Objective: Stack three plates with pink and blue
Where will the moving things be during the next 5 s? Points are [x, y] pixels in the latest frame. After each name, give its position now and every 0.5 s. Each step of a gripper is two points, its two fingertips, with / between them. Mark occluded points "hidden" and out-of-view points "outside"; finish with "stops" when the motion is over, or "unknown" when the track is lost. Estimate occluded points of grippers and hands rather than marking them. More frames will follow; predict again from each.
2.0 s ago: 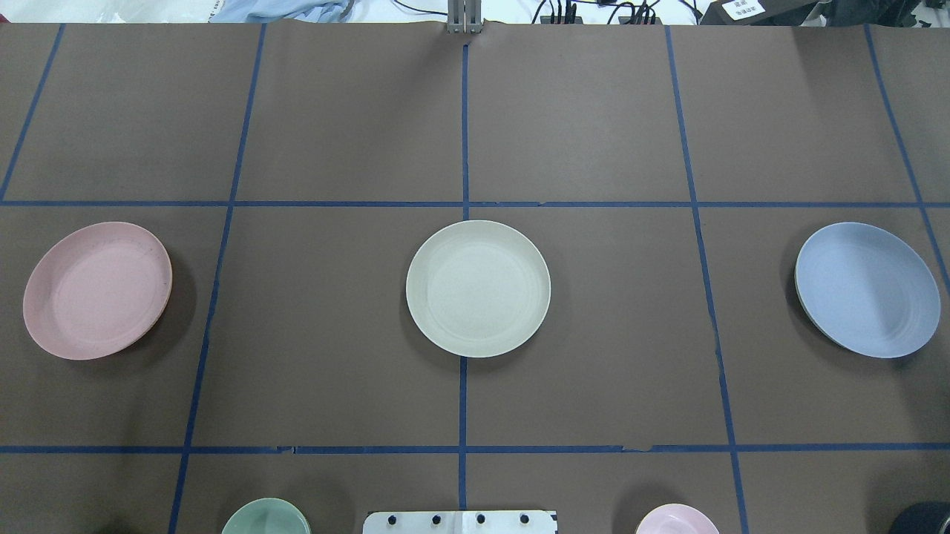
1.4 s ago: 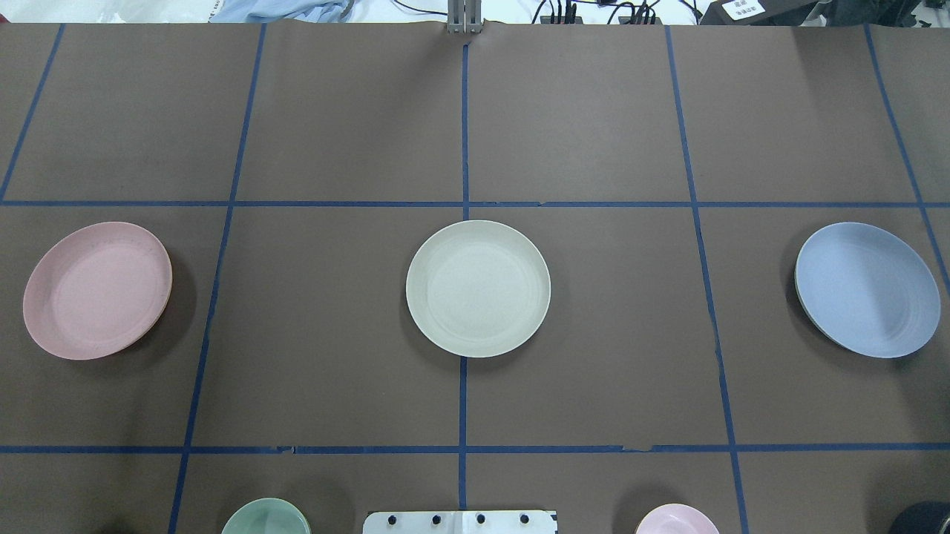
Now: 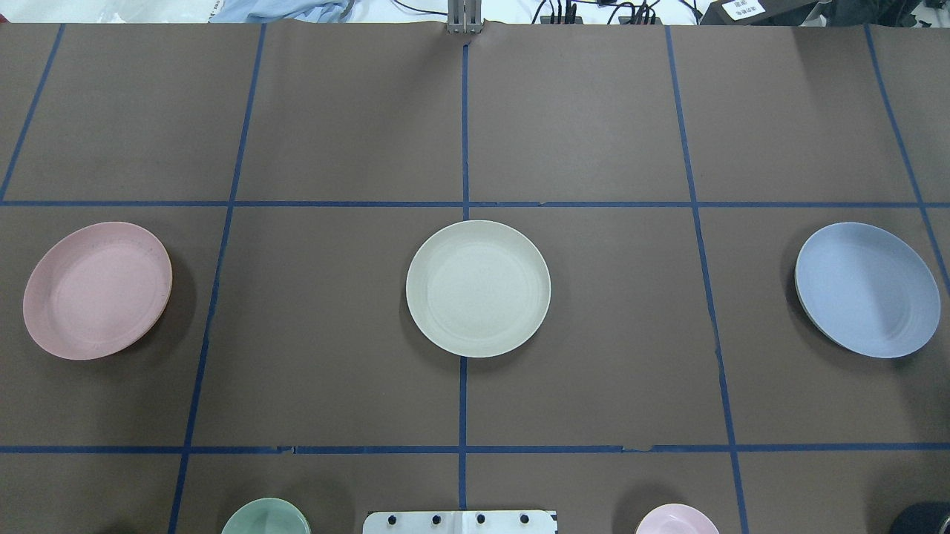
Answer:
pink plate: [98, 291] [98, 291] [98, 291] [98, 291] [97, 303] [97, 316] [84, 289] [99, 259] [185, 217] [284, 210] [313, 215]
robot's left gripper: outside outside outside/[11, 275] [7, 308]/[49, 307] [24, 316]/[44, 315] [32, 312]/[36, 312] [15, 290]/[17, 290] [45, 245]/[47, 244] [129, 229]/[132, 228] [211, 234]/[214, 233] [239, 240]/[242, 238]
robot's right gripper: outside outside outside outside outside outside outside outside [925, 242]/outside [911, 272]/outside [912, 282]/[943, 280]

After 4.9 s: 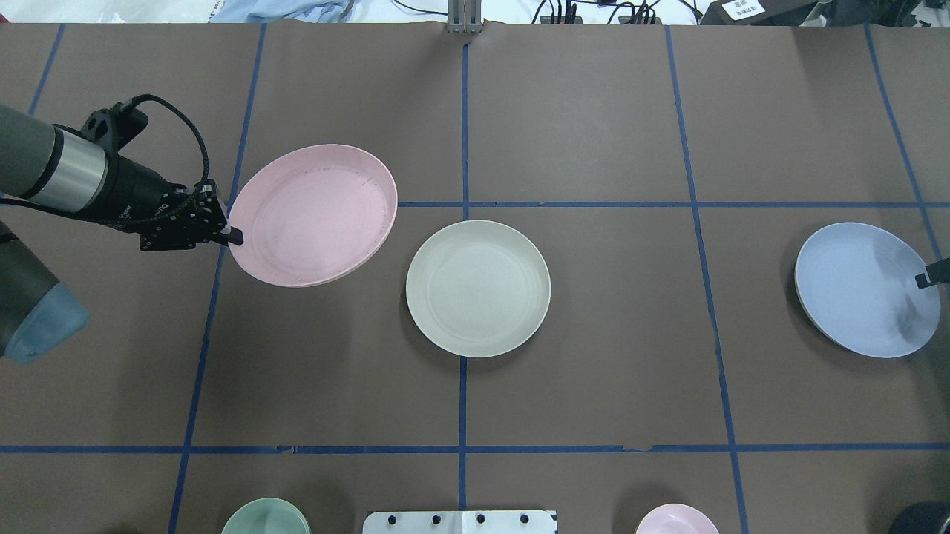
pink plate: [313, 215] [314, 215] [362, 232] [440, 268] [470, 281] [481, 288] [481, 288] [481, 288] [481, 288] [481, 288] hidden
blue plate: [867, 289] [867, 289] [851, 297] [864, 275] [868, 263] [864, 252] [783, 215] [676, 192] [548, 217] [491, 249] [487, 265]
robot's left gripper: [238, 240]/[240, 238] [245, 245]/[247, 244] [287, 255]/[289, 254] [372, 295]/[374, 294] [404, 308]/[407, 306] [405, 311]/[422, 301] [360, 287]/[407, 260] [298, 237]/[352, 217] [231, 203]/[286, 187] [194, 193]/[249, 180] [192, 194]/[248, 181]
robot's right gripper: [912, 281]/[948, 279] [916, 285]/[925, 284] [905, 286]/[908, 286] [920, 265]/[921, 265] [920, 254]/[922, 254] [917, 249]/[919, 249] [885, 214]/[886, 214] [736, 203]/[738, 204] [604, 228]/[606, 229] [553, 265]/[555, 266] [545, 286]/[547, 287]

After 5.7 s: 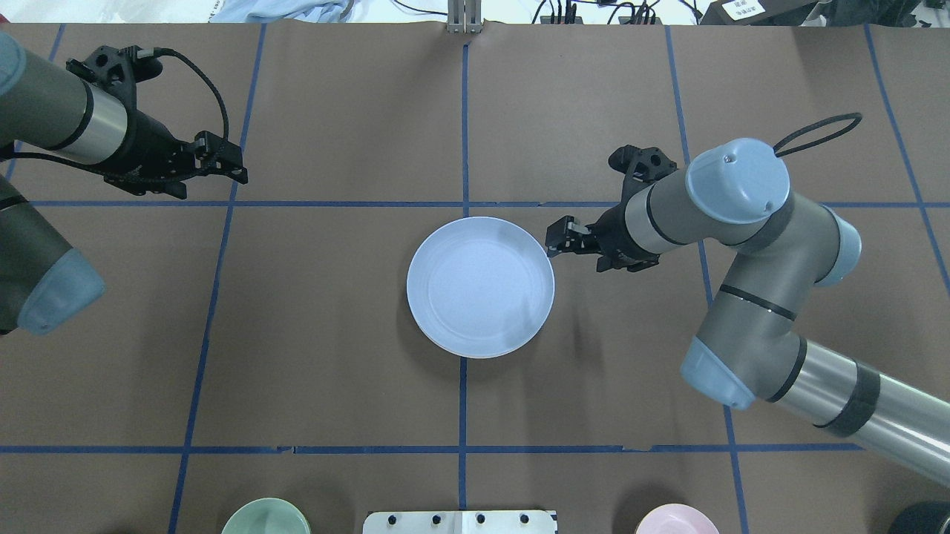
robot's left gripper: [186, 190]/[241, 177] [89, 144]/[150, 145] outside outside outside outside outside stops
robot's right gripper: [551, 249]/[592, 261] [664, 199]/[718, 202] [844, 186]/[898, 173] outside outside outside outside outside outside outside outside

